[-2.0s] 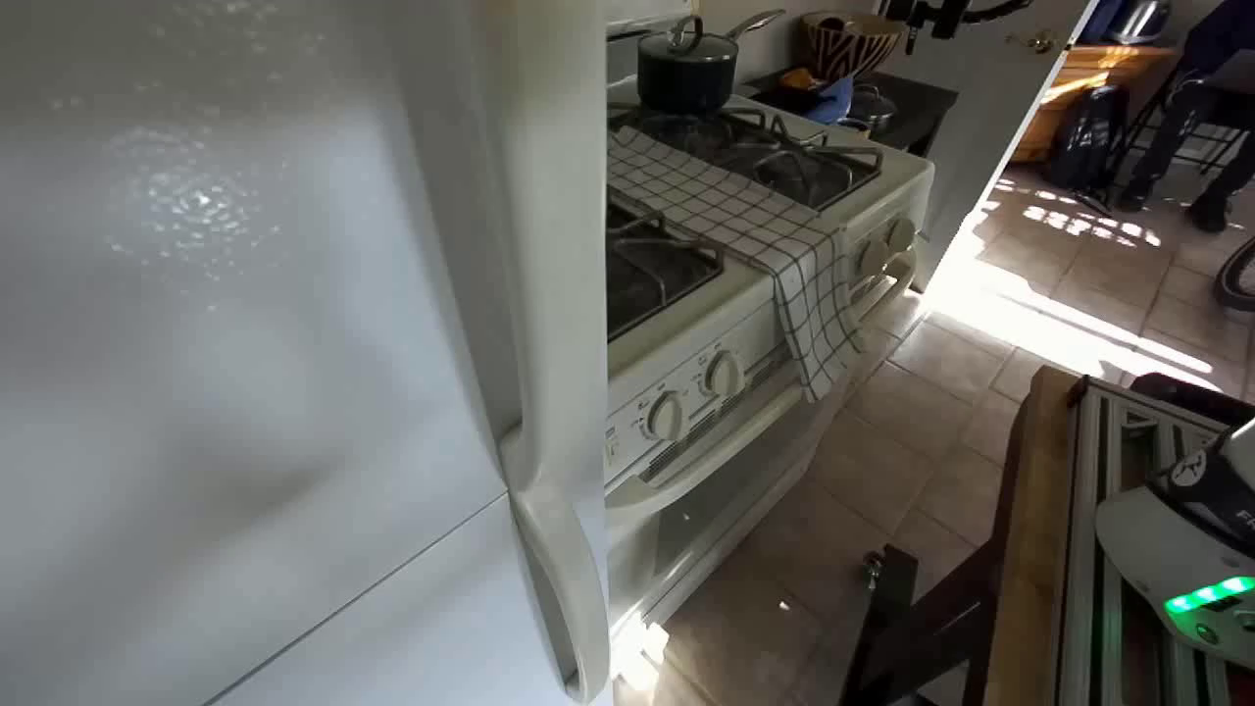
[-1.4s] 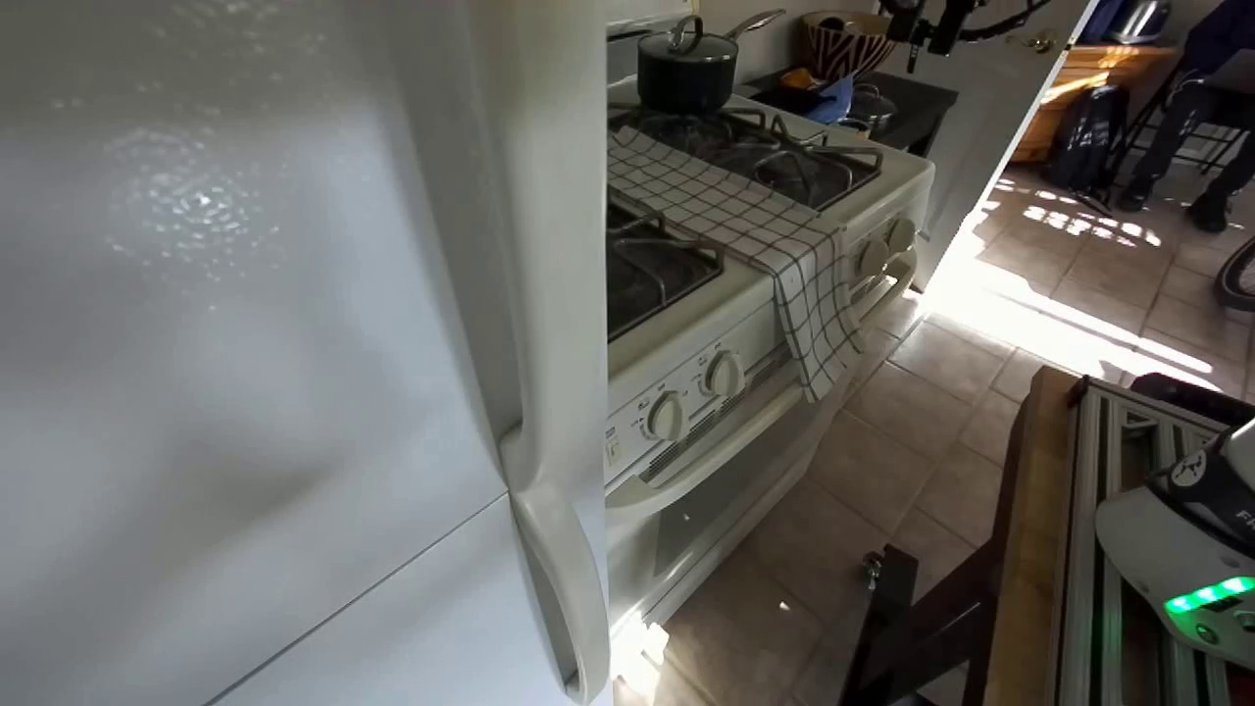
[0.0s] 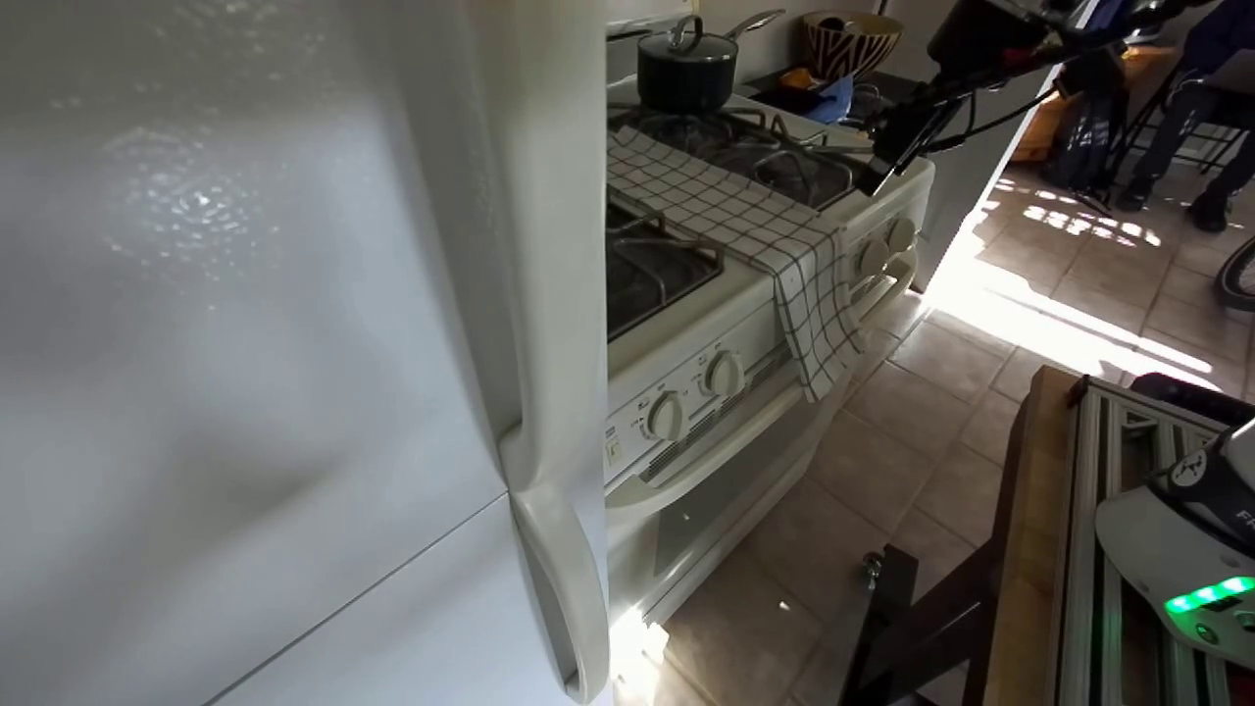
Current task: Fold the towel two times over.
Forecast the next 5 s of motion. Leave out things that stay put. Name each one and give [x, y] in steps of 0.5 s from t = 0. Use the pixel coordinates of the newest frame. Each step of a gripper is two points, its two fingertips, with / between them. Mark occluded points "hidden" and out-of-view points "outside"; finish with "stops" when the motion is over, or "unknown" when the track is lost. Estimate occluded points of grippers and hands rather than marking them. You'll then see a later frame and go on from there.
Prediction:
gripper: [891, 171]/[864, 191] [901, 172]/[876, 195] [944, 189]/[926, 217] [915, 193]/[899, 220] [880, 200]/[861, 227] [872, 220]/[853, 250] [881, 237]/[864, 270] [919, 234]/[900, 266] [962, 248]/[944, 272] [947, 294]/[943, 310] [936, 303]/[934, 319]

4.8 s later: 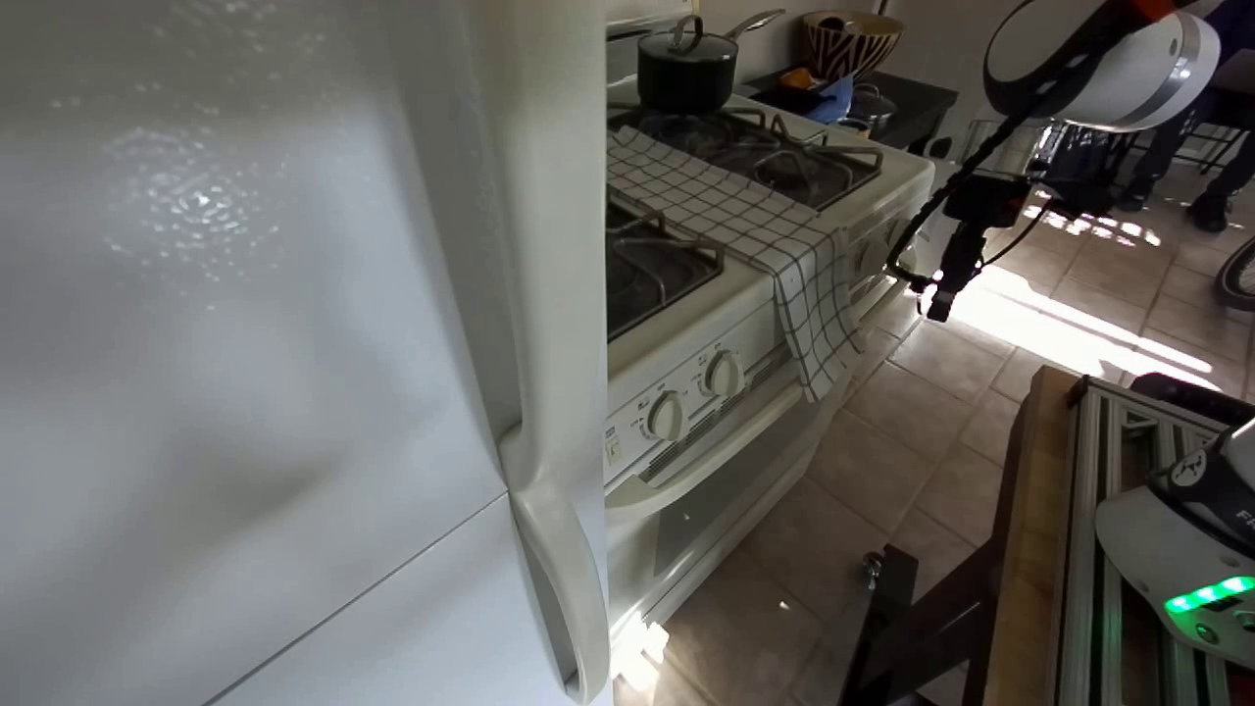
gripper: [939, 303]/[937, 320] [925, 314]/[927, 328] [891, 312]/[899, 324] [875, 318]/[885, 331] [874, 324]/[885, 336] [879, 317]/[880, 332] [880, 325]/[875, 337] [876, 336]/[875, 338] stops

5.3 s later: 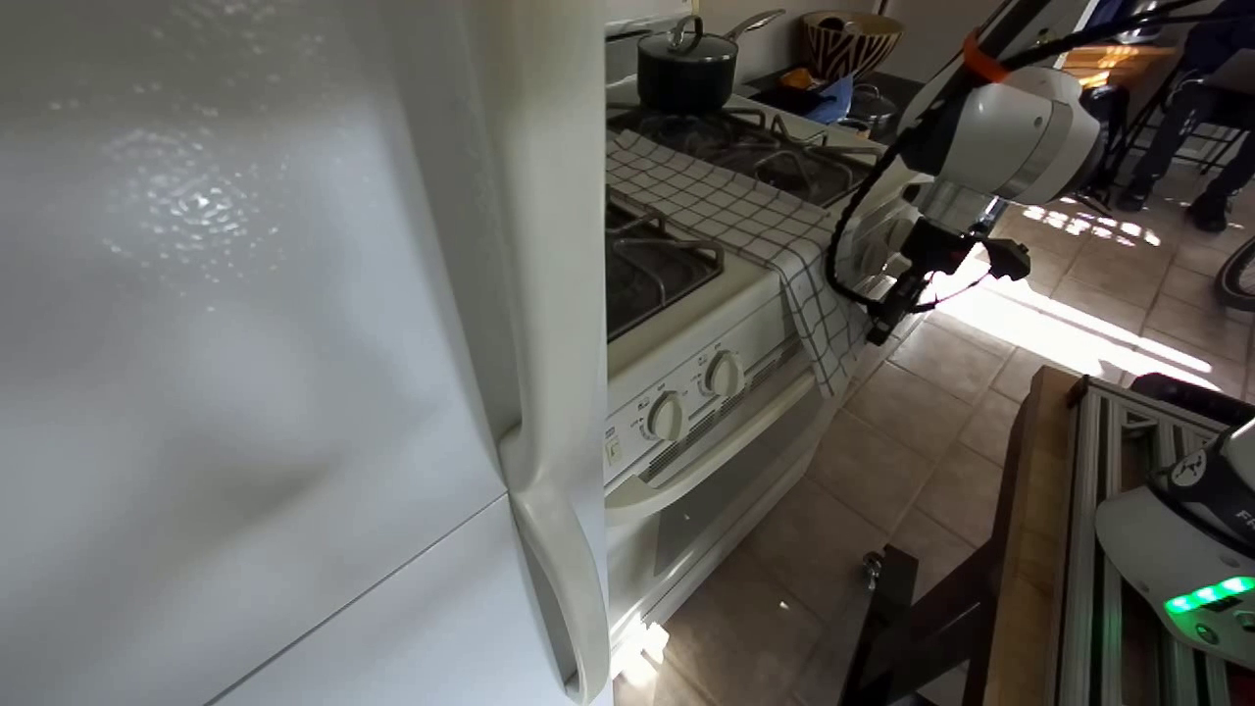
white checkered towel: [761, 233] [755, 236] [752, 233] [749, 227] [747, 222] [737, 204] [725, 186] [711, 168] [704, 165] [682, 156] [672, 153]
gripper: [877, 342]/[875, 344] [873, 345]/[872, 346] [858, 331]/[857, 332] [869, 289]/[867, 289] [859, 239]/[856, 237] [842, 228]/[839, 225] [750, 123]/[747, 117] [706, 89]/[703, 82] [693, 78]/[690, 72] [641, 67]/[638, 60] [625, 55]/[622, 49]

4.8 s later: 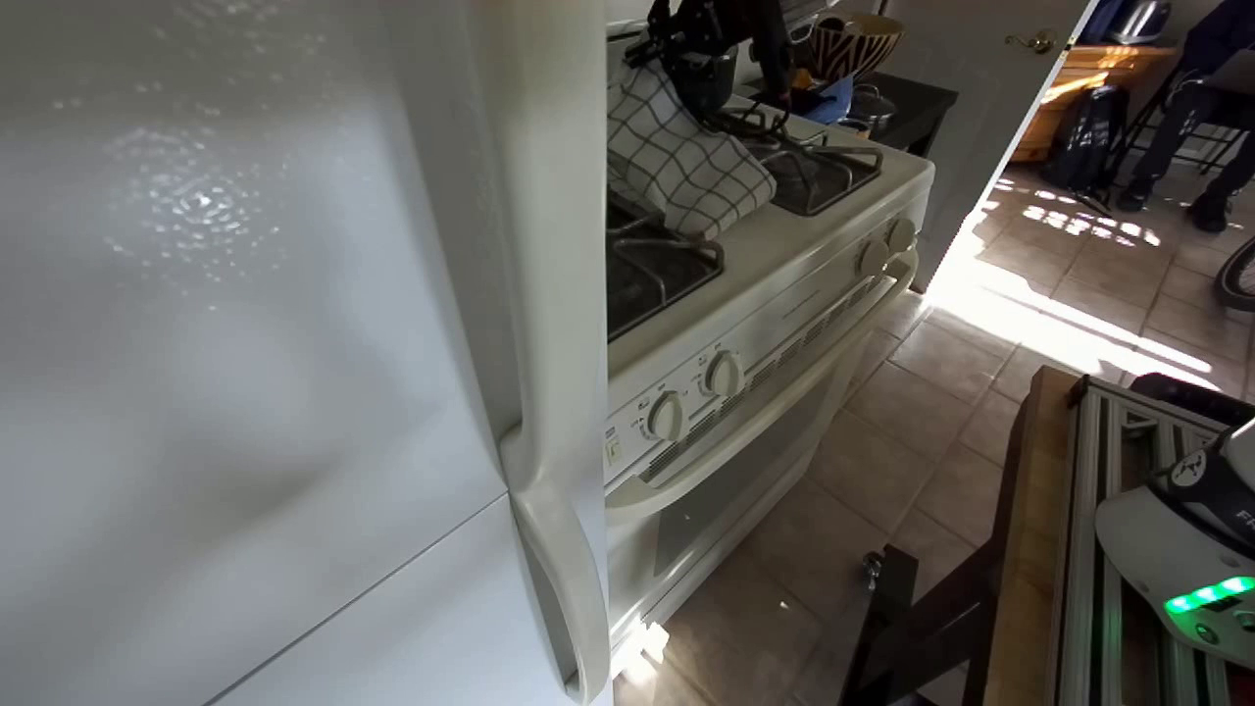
gripper: [630, 65]/[627, 58] [621, 53]/[619, 47] [621, 68]/[618, 62] [622, 73]/[619, 68] [630, 82]/[613, 59] [638, 78]/[596, 41] [647, 42]/[606, 26] [678, 50]/[648, 56] [701, 69]/[681, 82] [723, 92]/[719, 111] [759, 115]/[777, 140]

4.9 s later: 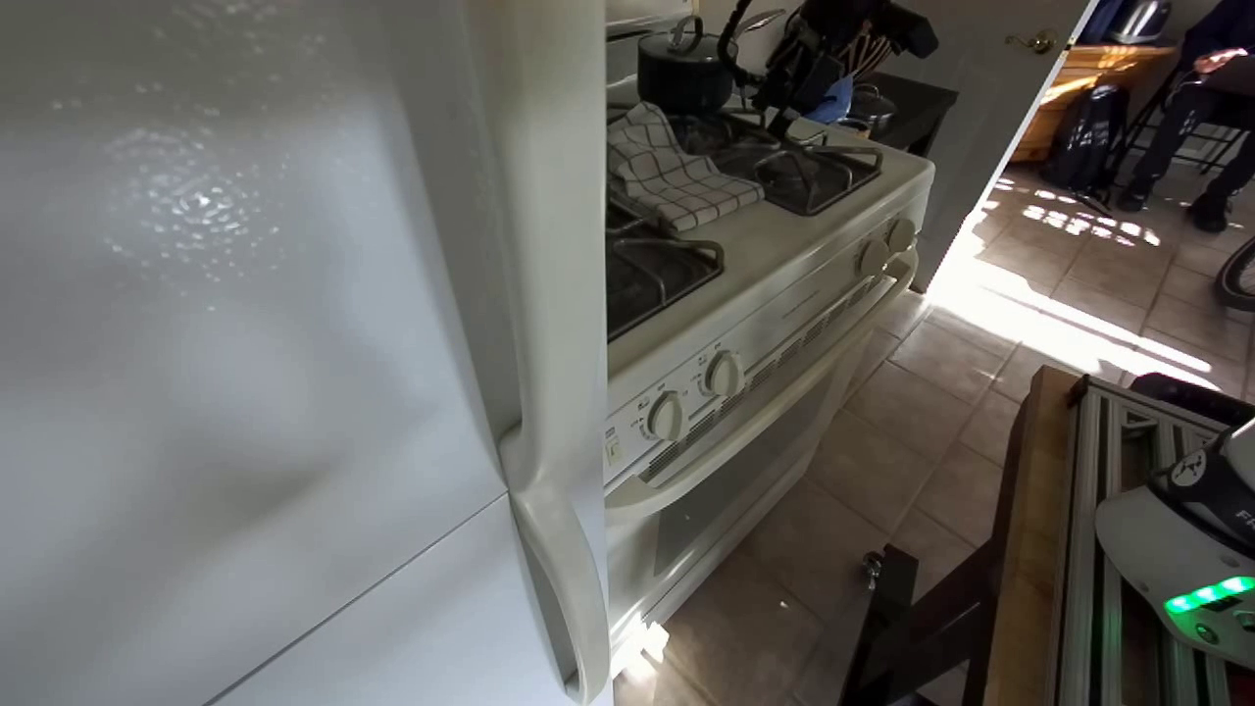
gripper: [758, 111]/[774, 136] [751, 148]/[775, 178] [726, 162]/[749, 197] [721, 172]/[743, 208] [718, 186]/[734, 213] [718, 198]/[729, 216] [720, 199]/[721, 201] [731, 174]/[732, 176] [770, 153]/[772, 155] [761, 137]/[762, 139] [738, 141]/[739, 144]

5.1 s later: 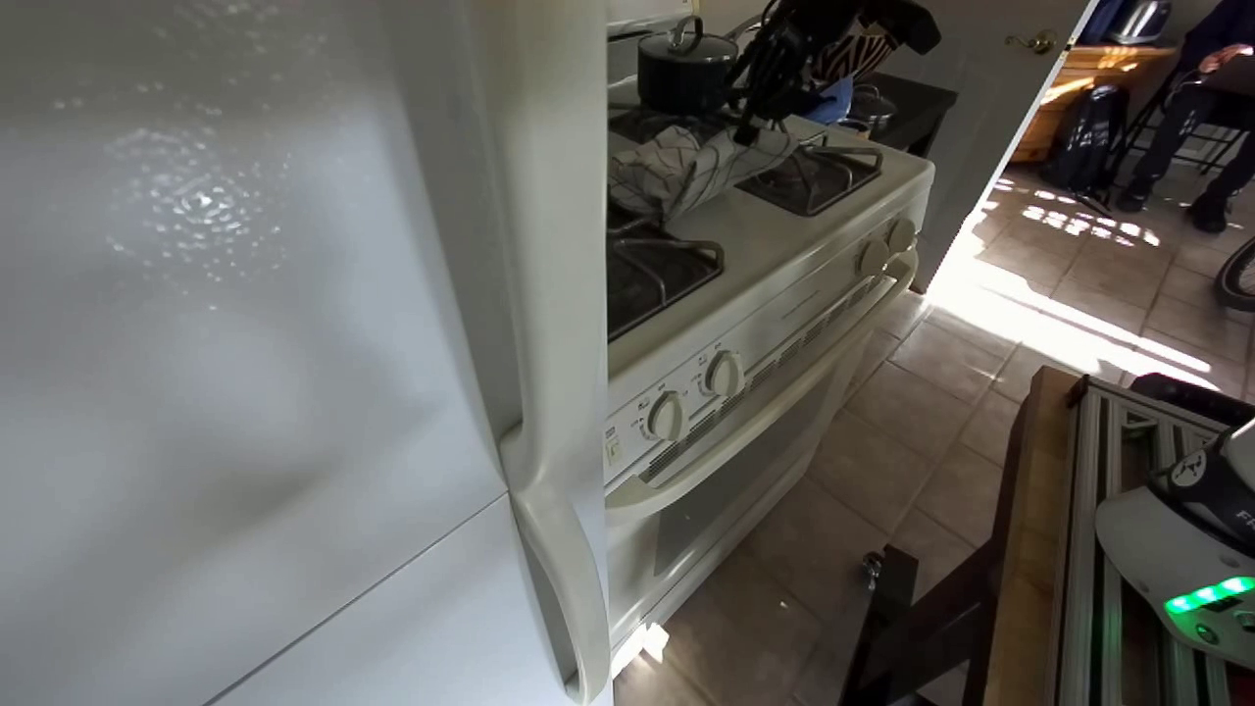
white checkered towel: [686, 163] [684, 152] [676, 143] [667, 146] [662, 152] [656, 155] [653, 162] stops
gripper: [740, 141]/[741, 143] [749, 116]/[750, 118] [712, 91]/[713, 93] [691, 87]/[691, 90] [679, 103]/[680, 105] [662, 104]/[663, 107] [654, 100]/[656, 111] [658, 78]/[663, 114] [674, 94]/[675, 126] [672, 145]/[673, 152] [681, 167]/[681, 168]

